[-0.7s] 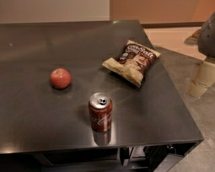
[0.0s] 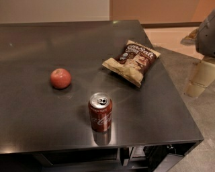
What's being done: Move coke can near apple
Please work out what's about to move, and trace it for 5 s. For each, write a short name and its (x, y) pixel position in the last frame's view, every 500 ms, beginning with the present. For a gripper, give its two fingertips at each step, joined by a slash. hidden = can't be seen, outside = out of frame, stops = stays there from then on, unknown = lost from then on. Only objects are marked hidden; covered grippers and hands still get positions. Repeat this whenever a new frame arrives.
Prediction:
red coke can: (100, 112) (100, 112) (100, 112) (100, 112) (100, 112) (100, 112) (100, 111) (100, 108) (97, 100) (90, 91) (84, 85)
robot gripper: (189, 96)/(182, 42) (171, 104)/(161, 48) (150, 115)/(138, 58) (129, 129)/(115, 69) (116, 135)/(104, 76) (108, 134)/(99, 83) (102, 125)/(98, 90) (97, 117)/(97, 94) (92, 107)/(93, 85) (84, 97)/(86, 76) (78, 90)/(81, 71)

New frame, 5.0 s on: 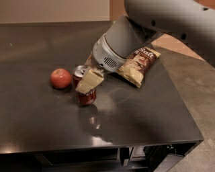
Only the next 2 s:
red coke can: (84, 85) (81, 82) (78, 79) (76, 79) (75, 80)
robot gripper: (78, 90)/(81, 71) (74, 86)/(78, 68) (71, 83)/(75, 66) (69, 83)/(73, 66) (69, 84)/(73, 67)

